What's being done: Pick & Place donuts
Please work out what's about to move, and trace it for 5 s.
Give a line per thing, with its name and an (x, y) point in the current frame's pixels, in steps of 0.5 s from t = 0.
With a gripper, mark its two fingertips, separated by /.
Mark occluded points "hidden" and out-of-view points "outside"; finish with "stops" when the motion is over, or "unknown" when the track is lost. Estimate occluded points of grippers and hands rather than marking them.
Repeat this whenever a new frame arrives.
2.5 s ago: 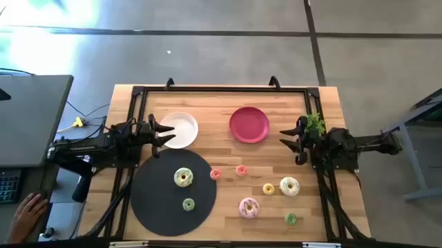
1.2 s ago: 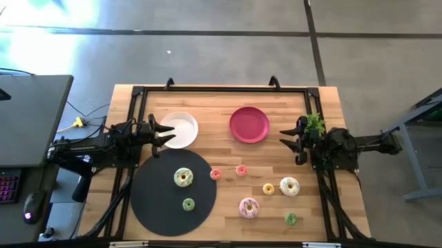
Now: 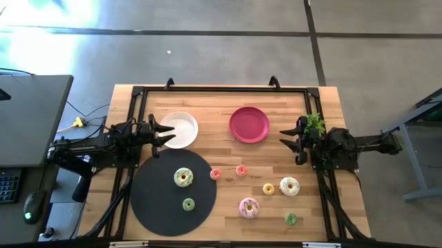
robot's left gripper: (175, 129)/(176, 135) (175, 129)/(175, 135) (175, 129)/(176, 135) (175, 129)/(176, 135) (175, 129)/(176, 135) (175, 129)/(176, 135) (175, 130)/(176, 136) (175, 129)/(175, 134) (171, 121)/(172, 127) (178, 123)/(180, 128) (179, 125)/(180, 131)
robot's right gripper: (280, 140)/(280, 133) (280, 140)/(280, 133) (280, 140)/(280, 133) (280, 140)/(280, 133) (280, 140)/(280, 133) (280, 139)/(280, 133) (280, 139)/(280, 133) (281, 138)/(282, 130) (270, 140)/(271, 130) (246, 162)/(246, 153) (241, 170)/(241, 162)

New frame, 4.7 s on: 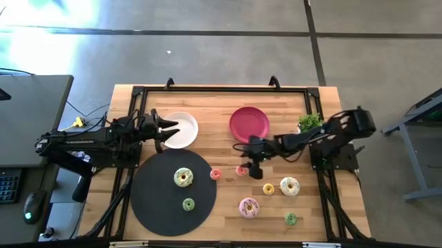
small pink donut: (241, 170) (241, 170) (239, 166) (239, 150) (246, 124) (248, 118) hidden (248, 118) stops
robot's right gripper: (240, 167)/(239, 159) (242, 172)/(242, 164) (241, 168)/(241, 166) (240, 131)/(240, 130) (248, 120)/(248, 120) (249, 118)/(250, 116) (236, 127)/(238, 122) (221, 162)/(220, 155) (211, 178)/(211, 172) (214, 177)/(214, 171) (218, 173)/(218, 168)

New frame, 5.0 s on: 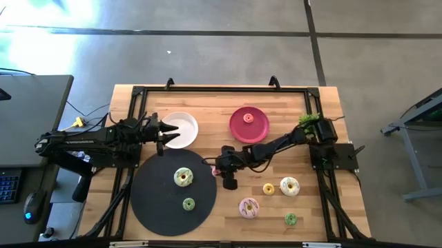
small pink donut: (216, 172) (220, 165) (231, 138) hidden hidden hidden hidden hidden (259, 124) hidden (259, 124)
robot's right gripper: (218, 173)/(218, 168) (218, 172)/(218, 171) (243, 124)/(243, 123) (254, 116)/(254, 116) (256, 122)/(256, 122) (254, 123)/(257, 120) (254, 125)/(257, 121) (250, 124)/(253, 120) (253, 130)/(256, 126) (273, 158)/(275, 152) (273, 186)/(274, 180)

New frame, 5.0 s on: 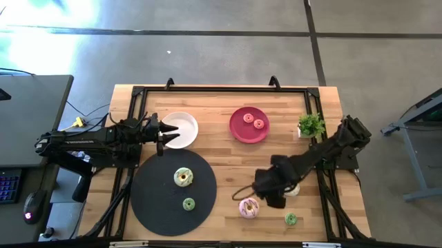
robot's left gripper: (179, 128)/(180, 134) (179, 128)/(180, 134) (179, 128)/(180, 134) (179, 128)/(180, 134) (179, 128)/(180, 134) (179, 128)/(180, 134) (179, 129)/(180, 134) (179, 129)/(180, 134) (179, 129)/(180, 134) (179, 128)/(180, 134) (182, 137)/(181, 143)
robot's right gripper: (273, 186)/(274, 180) (273, 187)/(274, 180) (270, 190)/(270, 185) (264, 193)/(264, 187) (264, 193)/(265, 187) (266, 192)/(266, 186) (254, 175)/(254, 175) (253, 135)/(254, 134) (253, 132)/(253, 131) (255, 136)/(256, 130) (256, 137)/(257, 130)

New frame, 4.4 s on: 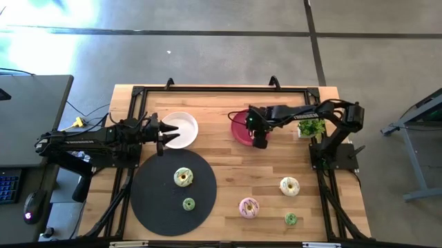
small green donut: (189, 205) (189, 205) (189, 205) (189, 205) (189, 204) (189, 203) (205, 190) (226, 152) (237, 123) stops
robot's left gripper: (179, 128)/(180, 134) (180, 131)/(181, 136) (191, 163)/(188, 169) (195, 189)/(192, 195) (195, 199)/(192, 205) (192, 196)/(190, 202) (204, 194)/(204, 195) (230, 140)/(230, 141) (235, 122)/(236, 123) (236, 119)/(238, 122) (235, 121)/(237, 126)
robot's right gripper: (255, 135)/(256, 130) (256, 137)/(257, 129) (250, 141)/(250, 133) (249, 144)/(249, 136) (249, 144)/(249, 136) (249, 144)/(249, 136) (249, 144)/(249, 136) (261, 140)/(261, 132) (261, 136)/(262, 128) (260, 138)/(261, 130) (254, 136)/(255, 128)

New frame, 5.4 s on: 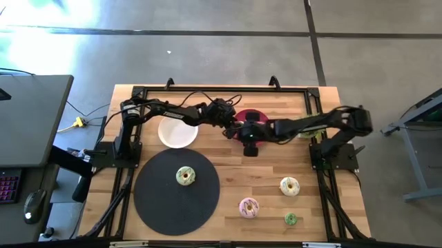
small green donut: (291, 219) (291, 219) (291, 219) (291, 219) hidden hidden hidden hidden (245, 128) stops
robot's left gripper: (238, 120)/(240, 124) (236, 120)/(239, 125) (235, 119)/(238, 124) (238, 121)/(240, 126) (237, 122)/(238, 128) (237, 123)/(238, 128) (237, 122)/(238, 127) (237, 122)/(239, 127) (233, 130)/(234, 135) (212, 136)/(213, 142) (194, 155)/(193, 162)
robot's right gripper: (240, 137)/(240, 129) (241, 132)/(242, 125) (254, 143)/(255, 135) (282, 200)/(279, 191) (294, 220)/(290, 211) (291, 220)/(287, 212) (284, 211)/(284, 210) (254, 148)/(255, 148) (246, 127)/(246, 126) (246, 130)/(247, 128) (244, 131)/(246, 126)

